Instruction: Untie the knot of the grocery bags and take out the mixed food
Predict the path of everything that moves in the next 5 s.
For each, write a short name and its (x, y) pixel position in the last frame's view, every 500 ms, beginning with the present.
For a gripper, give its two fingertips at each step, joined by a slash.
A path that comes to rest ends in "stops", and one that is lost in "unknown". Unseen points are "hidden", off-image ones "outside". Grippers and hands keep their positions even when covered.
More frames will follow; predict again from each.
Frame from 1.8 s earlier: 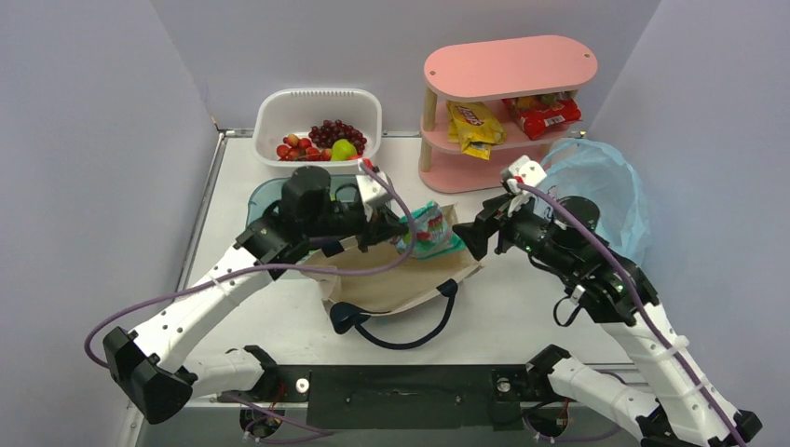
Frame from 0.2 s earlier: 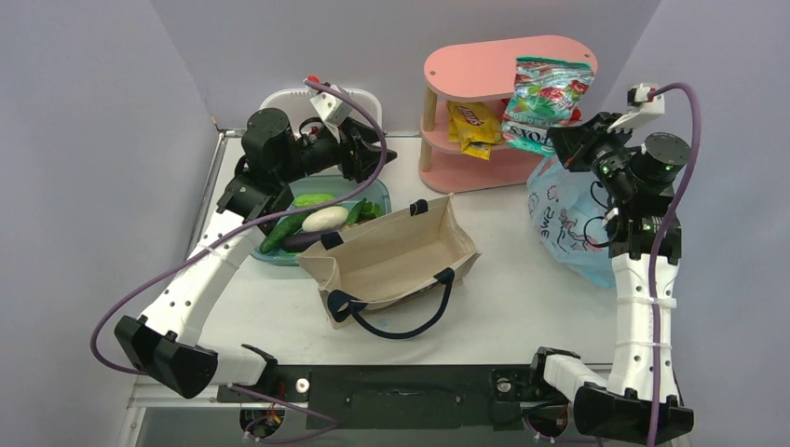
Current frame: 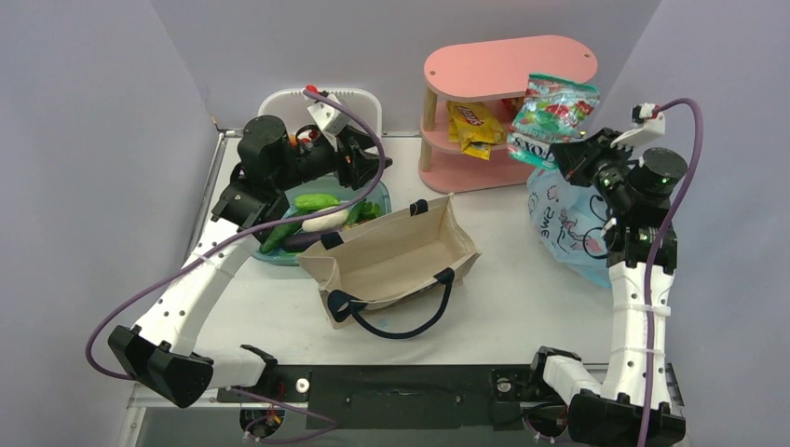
teal candy packet: (552, 120) (518, 189) (497, 190) (491, 169) stops
light blue plastic bag: (583, 216) (591, 209) (594, 206) (595, 206) (595, 209) (593, 210) (591, 208) (586, 210) (583, 212) (581, 212) (570, 222)
robot's left gripper: (379, 141)/(391, 159) (373, 149)/(387, 168) (366, 153)/(381, 174) (363, 156)/(378, 178) (363, 159)/(378, 180) (360, 164)/(375, 185) (358, 174)/(372, 196) (355, 183)/(369, 205) (364, 186)/(377, 209) (372, 184)/(383, 208) (376, 179)/(387, 204)
robot's right gripper: (552, 145)/(555, 146) (519, 217)/(521, 218) (496, 205)/(498, 206) (491, 168)/(492, 169) (487, 169)/(487, 170) (479, 164)/(484, 177) (478, 163)/(488, 185) (471, 187)/(498, 198) (584, 163)/(636, 170) (621, 226)/(668, 238) (580, 258)/(616, 264)

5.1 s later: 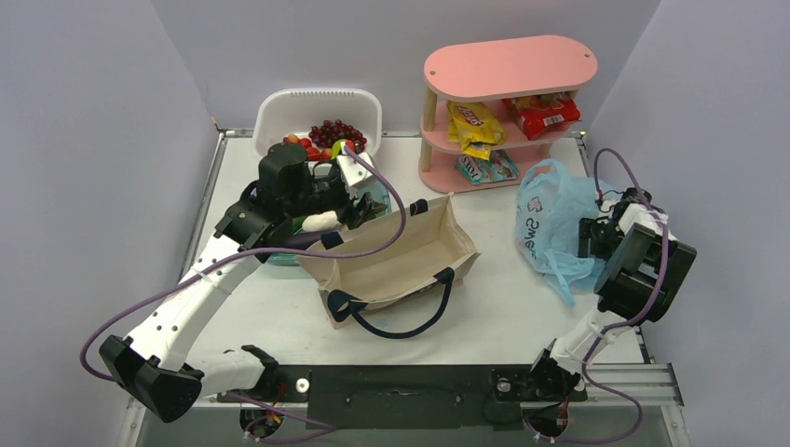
light blue plastic bag: (567, 226) (553, 232) (546, 224) (551, 208) (566, 208) (549, 207) (477, 213) (424, 236) (412, 259) (407, 266) (406, 264)
robot's left gripper: (376, 180)/(387, 205) (384, 171)/(395, 197) (416, 118)/(430, 152) (487, 139)/(492, 172) (562, 179)/(561, 217) (536, 201)/(535, 213) (463, 204)/(463, 208) (396, 253)/(396, 256) (386, 283)/(386, 286) (382, 278)/(380, 292) (394, 249)/(392, 270)
robot's right gripper: (581, 264)/(605, 267) (587, 249)/(590, 249) (589, 214)/(592, 212) (567, 179)/(569, 177) (529, 174)/(532, 171) (493, 191)/(495, 188) (512, 174)/(524, 160) (512, 168)/(528, 156) (510, 170)/(528, 159) (510, 173)/(529, 161) (506, 178)/(526, 166)

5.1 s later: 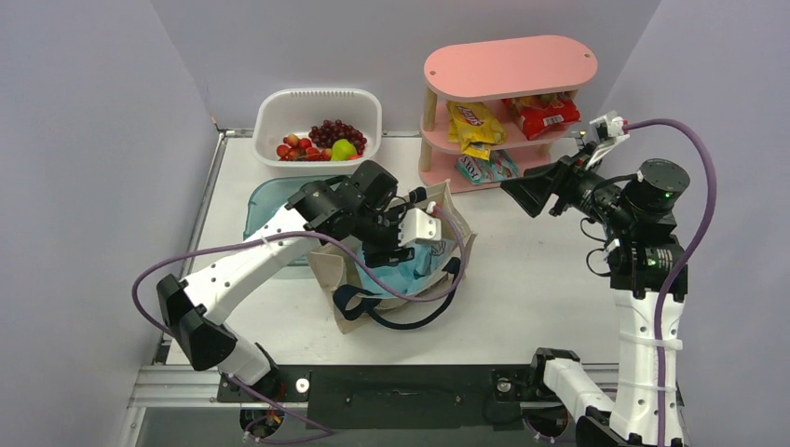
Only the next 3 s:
light blue plastic bag: (406, 263) (402, 261) (411, 259) (439, 250) (478, 234) (479, 227) (479, 227)
beige canvas tote bag: (391, 258) (391, 257) (402, 255) (436, 247) (479, 230) stops
robot's left gripper: (397, 241)/(397, 265) (343, 193)/(358, 216) (324, 230)/(339, 246) (400, 236)/(401, 238) (433, 186)/(434, 188) (388, 145)/(401, 154) (276, 155)/(292, 152)
robot's right gripper: (503, 182)/(523, 171) (469, 209)/(494, 193) (461, 220)/(468, 214) (532, 222)/(534, 222) (550, 229)/(553, 229) (534, 203)/(568, 198) (565, 184)/(603, 185)

